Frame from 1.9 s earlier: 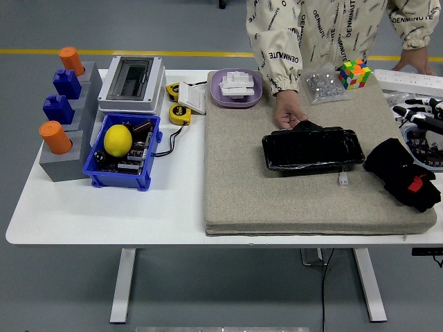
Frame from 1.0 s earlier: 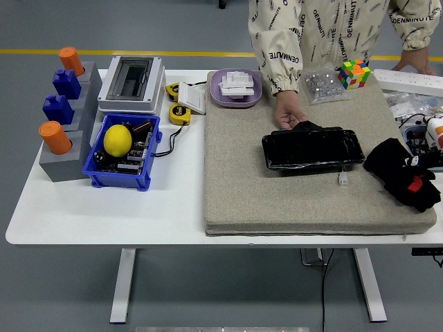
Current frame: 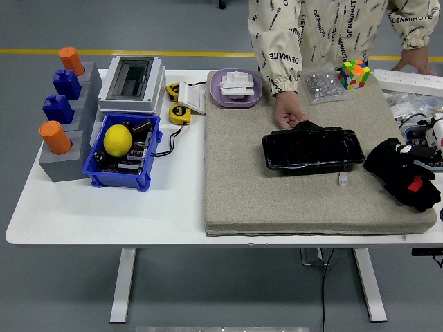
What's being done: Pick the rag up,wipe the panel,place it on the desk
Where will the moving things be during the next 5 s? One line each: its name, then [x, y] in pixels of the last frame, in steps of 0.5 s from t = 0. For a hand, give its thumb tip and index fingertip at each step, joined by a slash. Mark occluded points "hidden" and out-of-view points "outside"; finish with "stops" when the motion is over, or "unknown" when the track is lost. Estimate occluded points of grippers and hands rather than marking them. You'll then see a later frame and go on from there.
black rag with red tag: [402, 174] [402, 174] [402, 174] [402, 174] [402, 174] [402, 174] [403, 174] [407, 173] [406, 167] [392, 148] [382, 142]
robot hand: [389, 147]/[417, 123] [382, 154]/[406, 133] [377, 163]/[404, 142] [374, 166]/[401, 149] [373, 168]/[403, 152] [374, 171]/[406, 155] [381, 173]/[408, 156] [388, 172]/[410, 154] [388, 166]/[410, 148] [375, 150]/[396, 130] [365, 146]/[386, 124]

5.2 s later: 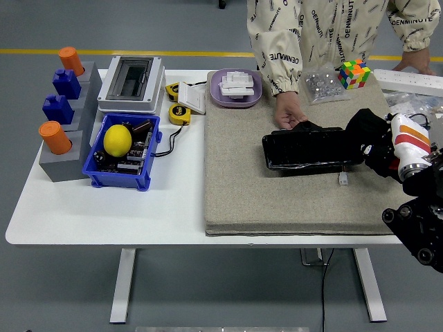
black rag with red tag: [379, 142] [365, 141] [344, 141] [315, 145] [285, 152] [267, 160] [283, 155] [306, 151] [334, 147] [367, 149] [384, 153]
robot hand: [362, 147]/[382, 125] [347, 145]/[367, 123] [328, 147]/[347, 124] [301, 152]/[315, 128] [272, 162]/[280, 134] [255, 170]/[261, 140] [269, 163]/[278, 135] [293, 158]/[304, 131] [320, 153]/[333, 127] [350, 154]/[365, 129] [367, 158]/[381, 131]

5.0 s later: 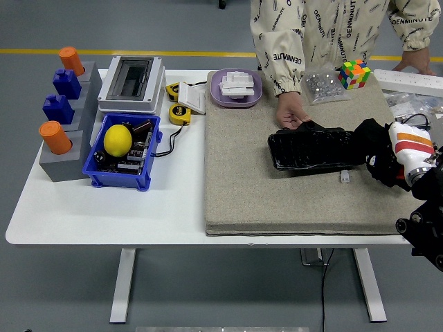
black rag with red tag: [384, 153] [386, 151] [377, 148] [355, 145] [324, 144] [287, 151] [257, 161] [257, 161] [271, 158] [295, 149] [316, 147]
robot hand: [367, 158]/[381, 131] [370, 156]/[384, 130] [361, 154]/[375, 128] [339, 151]/[354, 125] [309, 151]/[321, 124] [274, 160]/[282, 131] [245, 173]/[249, 142] [246, 172]/[248, 142] [259, 167]/[263, 137] [283, 158]/[291, 128] [304, 154]/[313, 126]

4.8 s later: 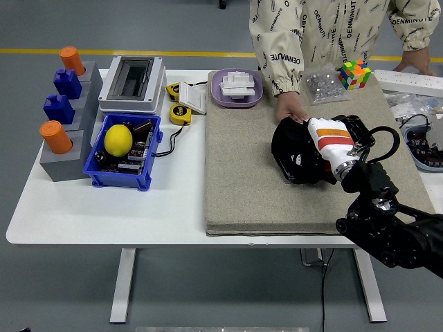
black rag with red tag: [305, 149] [332, 144] [359, 142] [386, 142] [408, 142] [404, 136] [385, 136] [363, 136] [337, 138] [306, 140] [276, 141]
glossy black panel: [325, 146] [325, 145] [327, 145] [327, 145] [319, 147] stops
robot hand: [292, 157]/[300, 128] [321, 149]/[331, 122] [345, 147]/[355, 120] [372, 149]/[381, 121] [398, 148]/[408, 120] [392, 142]/[404, 113] [373, 142]/[384, 113] [351, 143]/[361, 114] [322, 145]/[333, 117] [292, 148]/[301, 120] [264, 151]/[269, 122]

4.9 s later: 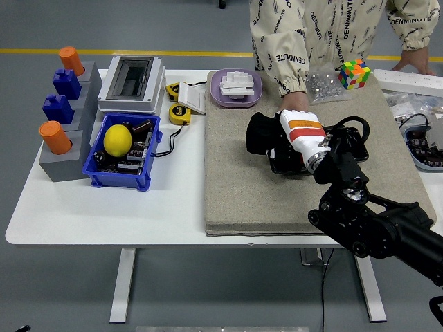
black rag with red tag: [279, 140] [264, 143] [275, 142] [298, 139] [328, 136] [352, 136] [380, 139] [401, 143] [408, 142] [412, 149] [413, 156]
robot hand: [267, 151]/[272, 121] [253, 154]/[255, 123] [264, 152]/[267, 122] [287, 146]/[291, 116] [318, 142]/[325, 112] [341, 143]/[349, 114] [368, 147]/[377, 117] [389, 150]/[399, 120] [397, 149]/[408, 120] [399, 152]/[418, 126] [398, 156]/[419, 133]

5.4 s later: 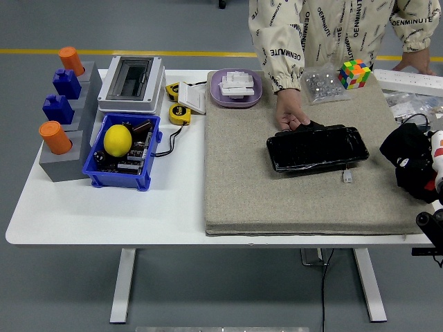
black rag with red tag: [413, 161] [411, 169] [411, 174] [407, 175] [401, 173] stops
robot hand: [397, 160]/[419, 139] [395, 167]/[418, 149] [395, 172]/[418, 154] [391, 174]/[414, 156] [382, 169]/[408, 151] [383, 169]/[409, 151] [382, 170]/[408, 152] [380, 165]/[406, 146] [377, 156]/[406, 140] [394, 141]/[424, 131] [409, 134]/[439, 125]

